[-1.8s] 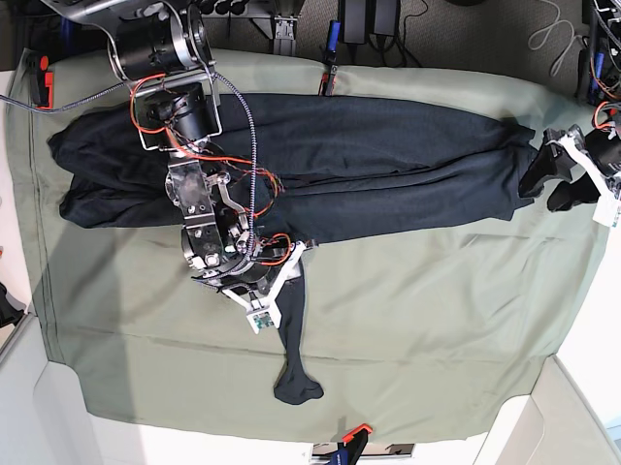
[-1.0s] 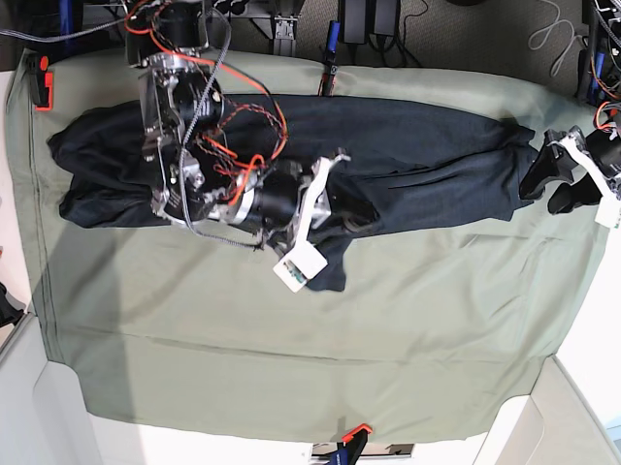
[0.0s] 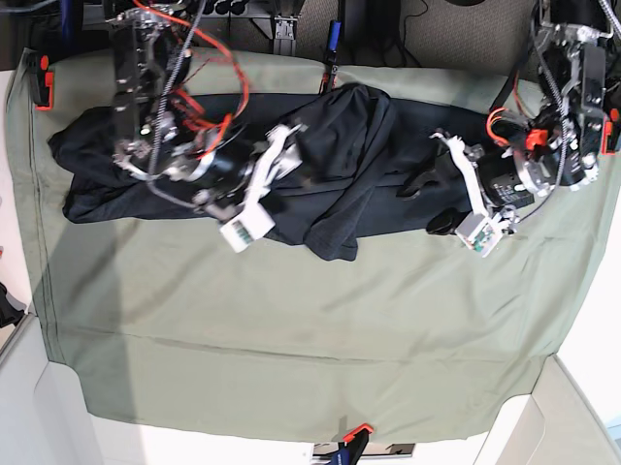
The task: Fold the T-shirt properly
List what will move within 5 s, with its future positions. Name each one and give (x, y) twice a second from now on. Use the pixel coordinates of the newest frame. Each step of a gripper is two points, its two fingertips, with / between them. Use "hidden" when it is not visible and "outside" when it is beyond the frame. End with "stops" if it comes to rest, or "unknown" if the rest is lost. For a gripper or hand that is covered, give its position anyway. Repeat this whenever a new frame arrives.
robot's left gripper: (421, 224)/(391, 190) (364, 240)/(336, 214) (341, 229)/(314, 199) (332, 226)/(325, 217) (380, 242)/(378, 239) (447, 211)/(446, 209) (477, 175)/(474, 173) (522, 202)/(495, 186) (548, 184)/(522, 177) (510, 160)/(493, 159) (503, 177)/(489, 176)
robot's right gripper: (310, 196)/(275, 215) (170, 230)/(136, 232) (161, 229)/(127, 231) stops

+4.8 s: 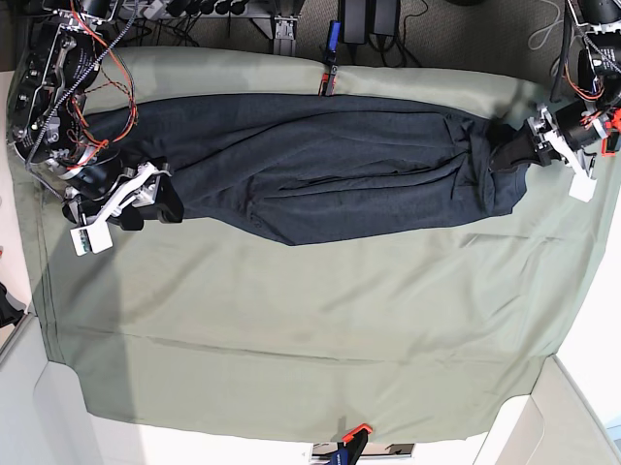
dark navy long-sleeved T-shirt: (288, 166) (286, 166) (283, 166) (297, 167) (311, 168) (306, 168) (296, 167) (287, 166) (287, 166) (289, 166) (293, 167)
robot's left gripper: (502, 167)/(488, 167) (483, 168)/(468, 166) (463, 175)/(459, 174) (552, 203)/(547, 203) (513, 222)/(508, 219) (382, 180)/(377, 173) (370, 194)/(351, 170) (342, 196)/(320, 169) (340, 195)/(317, 167) (330, 182)/(310, 155) (325, 181)/(306, 153)
robot's right gripper: (164, 228)/(130, 230) (165, 227)/(132, 229) (166, 227)/(132, 229) (166, 227)/(133, 229) (166, 225)/(133, 227) (166, 226)/(132, 228) (155, 214)/(121, 215) (123, 198)/(90, 196) (151, 183)/(122, 179) (173, 182)/(143, 182) (157, 186)/(155, 186)

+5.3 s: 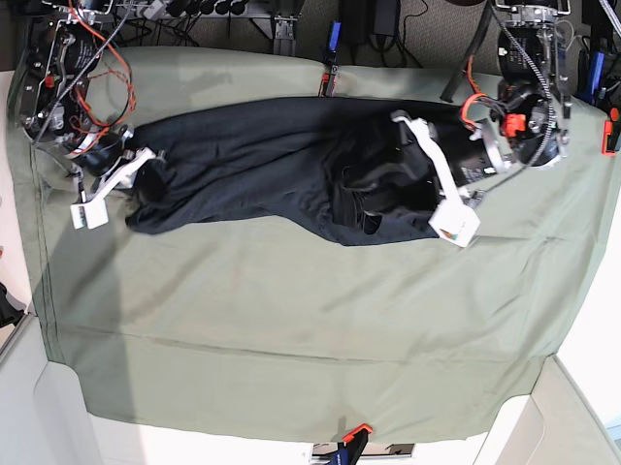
dark navy long-sleeved T-shirt: (295, 168) (261, 176) (260, 177) (272, 177) (296, 177) (313, 176) (319, 176) stops
robot's left gripper: (363, 205)/(342, 180) (416, 202)/(393, 180) (416, 171)/(394, 149) (436, 158)/(413, 144) (413, 152)/(391, 138) (409, 153)/(387, 138) (400, 153)/(378, 139) (400, 153)/(378, 138) (417, 154)/(409, 149) (354, 171)/(347, 162) (325, 147)/(319, 138)
robot's right gripper: (146, 206)/(144, 205) (94, 222)/(92, 221) (94, 222)/(92, 222) (122, 240)/(120, 239) (212, 241)/(210, 241) (298, 233)/(295, 233) (368, 200)/(366, 201) (412, 161)/(386, 185) (356, 250)/(327, 268) (214, 268)/(214, 268) (193, 257)/(193, 257)

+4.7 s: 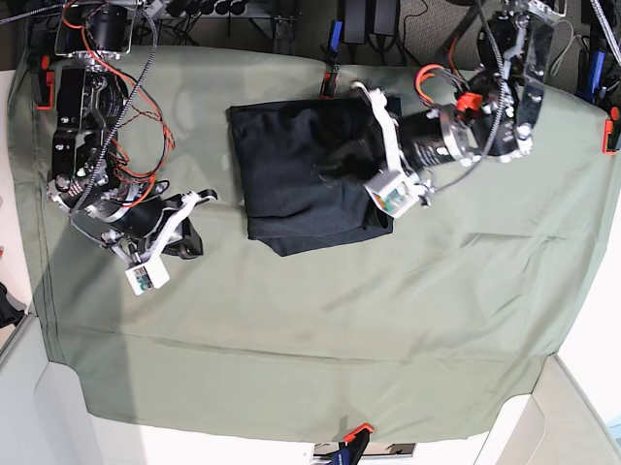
dark navy long-sleeved T-shirt: (318, 173) (318, 173) (319, 173) (319, 173) (319, 173) (319, 174) (318, 175) (328, 184) (340, 191) stops
robot's left gripper: (314, 163)/(308, 153) (362, 149)/(356, 140) (379, 134)/(373, 125) (385, 104)/(380, 96) (367, 88)/(362, 79) (381, 108)/(376, 99) (376, 139)/(371, 132) (402, 182)/(396, 175) (417, 215)/(411, 210) (417, 221)/(411, 215) (402, 218)/(397, 212)
robot's right gripper: (189, 262)/(189, 262) (193, 257)/(193, 257) (193, 264)/(193, 264) (190, 286)/(190, 286) (236, 297)/(236, 297) (281, 270)/(281, 270) (281, 263)/(280, 263) (271, 265)/(271, 265) (256, 276)/(256, 276) (271, 237)/(271, 238) (276, 237)/(276, 237)

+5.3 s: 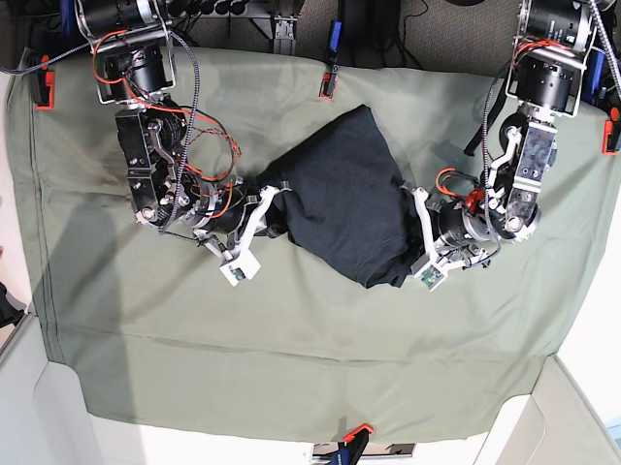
dark navy long-sleeved T-shirt: (341, 196) (320, 198) (331, 196) (353, 188) stops
robot's left gripper: (399, 240)/(393, 234) (332, 228)/(327, 221) (378, 236)/(372, 229) (406, 252)/(400, 244) (437, 260)/(431, 252) (387, 194)/(382, 187) (389, 207)/(383, 200) (402, 221)/(397, 215) (436, 202)/(430, 197) (517, 150)/(511, 145) (503, 61)/(496, 56)
robot's right gripper: (277, 237)/(277, 237) (277, 236)/(277, 236) (286, 213)/(286, 213) (301, 180)/(301, 180) (251, 220)/(251, 220) (339, 239)/(339, 239) (339, 232)/(339, 232) (338, 266)/(337, 266) (319, 246)/(319, 246) (276, 256)/(276, 256) (164, 139)/(164, 139)

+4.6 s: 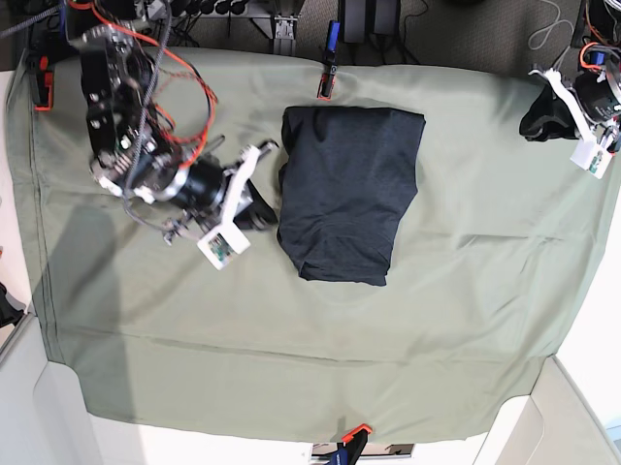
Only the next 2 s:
robot's left gripper: (519, 135)/(512, 131) (500, 57)/(497, 55) outside outside outside
robot's right gripper: (256, 240)/(256, 240) (149, 123)/(149, 124) outside outside outside

